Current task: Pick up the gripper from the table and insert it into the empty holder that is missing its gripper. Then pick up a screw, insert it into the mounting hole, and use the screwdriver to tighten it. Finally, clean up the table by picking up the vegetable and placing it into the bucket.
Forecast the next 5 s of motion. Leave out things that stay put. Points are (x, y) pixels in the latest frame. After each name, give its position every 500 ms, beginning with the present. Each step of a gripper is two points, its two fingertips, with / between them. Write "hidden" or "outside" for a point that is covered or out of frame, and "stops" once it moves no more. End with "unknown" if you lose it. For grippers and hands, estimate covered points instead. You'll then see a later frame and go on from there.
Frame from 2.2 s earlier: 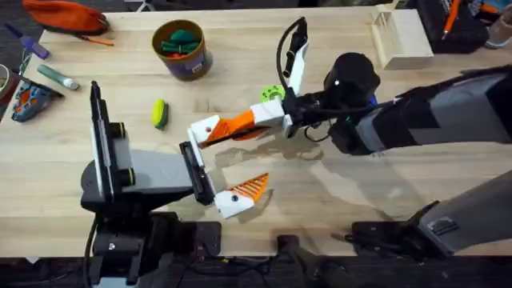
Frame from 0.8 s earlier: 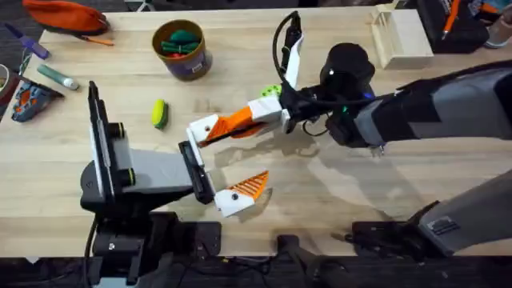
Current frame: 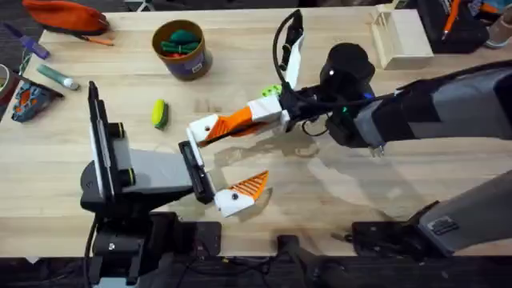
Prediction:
right gripper: (225, 124)/(230, 135) (225, 124)/(230, 135) (222, 120)/(233, 135) (220, 117)/(235, 134) (249, 94)/(263, 116) (297, 65)/(313, 85) (313, 75)/(351, 72) (292, 101)/(333, 85) (279, 101)/(322, 86) (274, 110)/(314, 97) (270, 102)/(302, 90)

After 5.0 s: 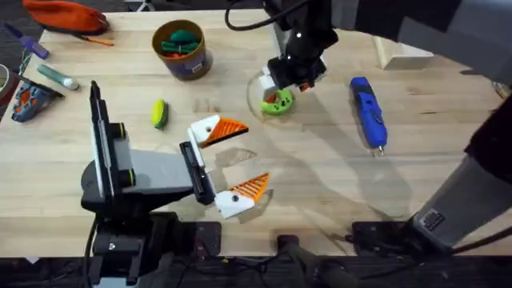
small black screw: (278, 107) (278, 107) (278, 107) (278, 107) (278, 107) (278, 107) (277, 105) (279, 96) (288, 80) (297, 68) hidden
right gripper: (270, 102)/(302, 90) (271, 110)/(294, 100) (271, 110)/(291, 102) (273, 109)/(286, 104) (276, 108)/(281, 106) (276, 107)/(279, 106) (275, 105)/(278, 104) (276, 94)/(280, 94) (286, 78)/(290, 78) (290, 69)/(294, 69) (265, 83)/(269, 83)

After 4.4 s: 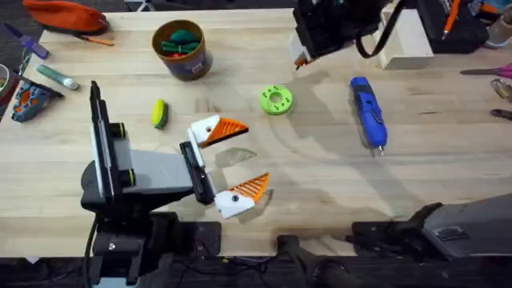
right gripper: (295, 66)/(299, 66) (270, 80)/(274, 80) (245, 98)/(249, 98) (224, 117)/(228, 117) (215, 121)/(219, 121) (207, 127)/(211, 127) stops

